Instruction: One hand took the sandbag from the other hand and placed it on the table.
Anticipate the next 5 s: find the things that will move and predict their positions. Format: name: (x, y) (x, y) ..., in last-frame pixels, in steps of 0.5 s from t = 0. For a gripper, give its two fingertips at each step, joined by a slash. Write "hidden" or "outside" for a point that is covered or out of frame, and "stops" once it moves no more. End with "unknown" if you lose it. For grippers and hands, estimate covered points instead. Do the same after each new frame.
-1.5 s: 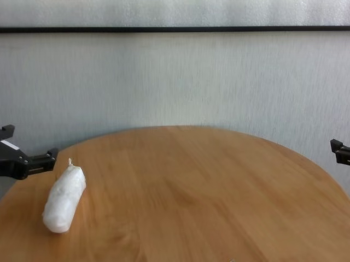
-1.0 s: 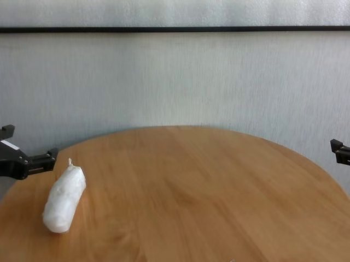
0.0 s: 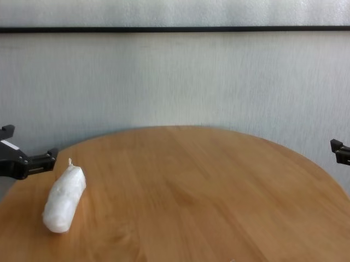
robot's left gripper: (16, 121)/(57, 143) (16, 121)/(57, 143) (16, 121)/(57, 143) (18, 122)/(59, 143) (15, 127)/(57, 142) (16, 138)/(59, 147) (21, 153)/(63, 164) (28, 163)/(69, 173) (35, 174)/(76, 185) (38, 184)/(79, 194) (40, 189)/(80, 200)

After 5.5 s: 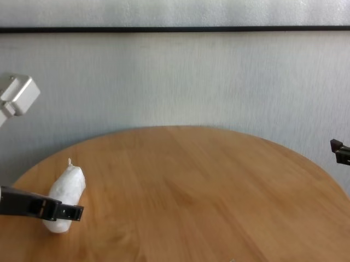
robot's left gripper: (43, 194)/(83, 205) (45, 196)/(85, 207) (43, 195)/(83, 206) (41, 193)/(81, 204) (41, 193)/(82, 204) (44, 193)/(80, 203) (50, 195)/(74, 202) (53, 196)/(71, 201) stops

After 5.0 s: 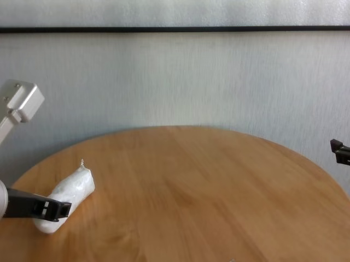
white sandbag: (65, 200) (65, 200) (65, 200) (65, 200) (70, 194) (93, 168) (136, 134) (157, 116) (159, 112) (165, 107) (180, 100)
robot's left gripper: (54, 196)/(69, 200) (54, 196)/(69, 200) (54, 196)/(69, 200) (55, 195)/(70, 199) (61, 187)/(76, 192) (85, 158)/(100, 164) (122, 123)/(137, 129) (141, 109)/(156, 115) (140, 105)/(155, 111) (147, 99)/(162, 106) (161, 90)/(176, 97)

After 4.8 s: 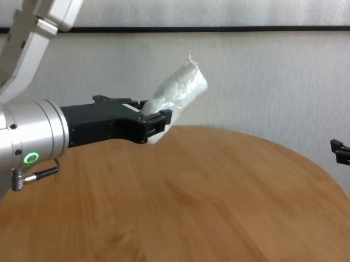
white sandbag: (173, 102) (189, 96) (204, 90) (217, 84) (221, 83) (220, 84) stops
robot's left gripper: (155, 94)/(170, 101) (170, 86)/(185, 93) (186, 79)/(202, 86) (198, 74)/(214, 82) stops
robot's right gripper: (330, 143)/outside (330, 143)/outside (330, 143)/outside (330, 143)/outside (330, 143)/outside (330, 143)/outside (330, 143)/outside (330, 143)/outside (330, 143)/outside (330, 142)/outside (329, 135)/outside

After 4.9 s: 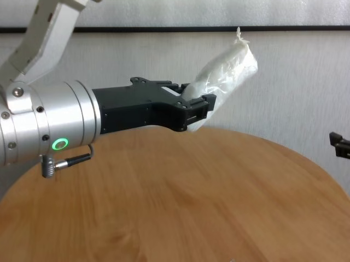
robot's right gripper: (329, 137)/outside (327, 122)/outside (320, 100)/outside (305, 84)/(334, 99) (287, 69)/(307, 97) (264, 58)/(279, 92) (247, 55)/(262, 90) (233, 49)/(248, 85) (219, 45)/(235, 81) (216, 45)/(232, 81) (216, 47)/(232, 80)

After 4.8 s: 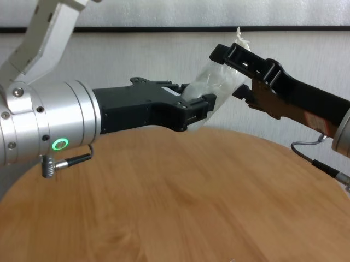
robot's left gripper: (196, 76)/(213, 84) (196, 76)/(213, 84) (196, 76)/(213, 84) (196, 76)/(213, 84) (196, 76)/(213, 84) (196, 76)/(213, 84) (196, 76)/(213, 84) (195, 75)/(216, 85) (189, 72)/(223, 88) (185, 70)/(227, 90) (183, 74)/(225, 95)
robot's right gripper: (216, 46)/(232, 81) (217, 50)/(231, 78) (220, 54)/(229, 74) (220, 55)/(229, 74) (220, 54)/(229, 73) (221, 54)/(229, 73) (220, 53)/(229, 73) (220, 55)/(228, 74) (222, 55)/(231, 74) (224, 53)/(233, 73) (226, 52)/(234, 72)

